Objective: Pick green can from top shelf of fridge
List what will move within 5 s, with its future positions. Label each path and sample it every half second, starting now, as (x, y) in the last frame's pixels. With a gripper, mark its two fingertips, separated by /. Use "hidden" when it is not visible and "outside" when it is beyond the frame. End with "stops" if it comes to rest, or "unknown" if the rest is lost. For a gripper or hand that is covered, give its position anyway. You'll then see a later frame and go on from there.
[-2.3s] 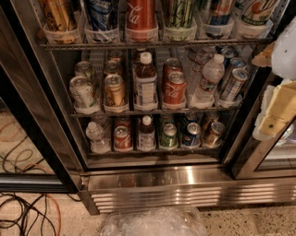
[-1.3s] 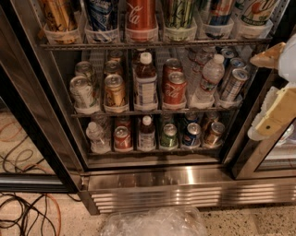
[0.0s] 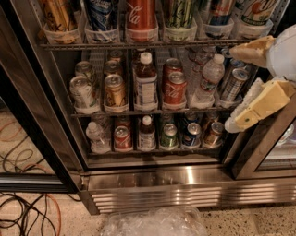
robot gripper: (228, 128)/(230, 52) (216, 123)/(232, 51) (203, 117)/(236, 51) (196, 108)/(238, 47) (189, 100)/(241, 42) (180, 97)/(234, 45) (172, 94)/(231, 48) (168, 89)/(234, 48) (171, 82)/(241, 42) (174, 75)/(245, 33) (176, 71)/(244, 27)

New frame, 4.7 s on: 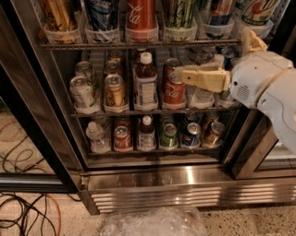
robot gripper: (175, 73)/(246, 30) (177, 71)/(243, 25) (173, 70)/(236, 24) (166, 68)/(229, 23) (163, 63)/(227, 21) (162, 57)/(226, 19) (163, 54)/(221, 20) (168, 49)/(211, 22) (165, 53)/(217, 21) (163, 45)/(210, 15) (162, 42)/(207, 14)

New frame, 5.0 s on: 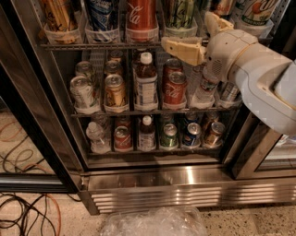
robot gripper: (162, 42)/(207, 14) (157, 29)/(200, 5) (156, 23)/(197, 1) (156, 20)/(197, 0) (157, 19)/(198, 0) (159, 19)/(199, 0) (160, 19)/(197, 2) (161, 19)/(195, 3) (161, 19)/(195, 3) (161, 17)/(191, 1) (162, 14)/(191, 0)

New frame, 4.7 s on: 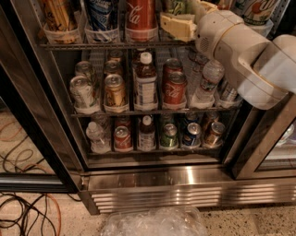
green can: (177, 17) (178, 14) (179, 12) (181, 11) (185, 12) (186, 11) (186, 11) (187, 13) (189, 21) (189, 37) (193, 55)
robot gripper: (161, 17)/(190, 0) (162, 13)/(192, 0) (163, 10)/(194, 0) (165, 8)/(199, 0) (169, 8)/(206, 0) (170, 6)/(208, 0) (170, 6)/(209, 0) (169, 10)/(209, 1) (168, 24)/(208, 5) (170, 48)/(207, 25) (173, 67)/(210, 42)

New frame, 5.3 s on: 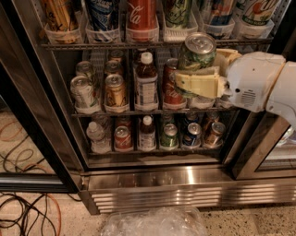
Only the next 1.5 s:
green can: (196, 65) (196, 68) (197, 71) (179, 73)
robot gripper: (176, 78)/(213, 52) (175, 81)/(214, 55) (174, 83)/(216, 58) (157, 85)/(198, 57)

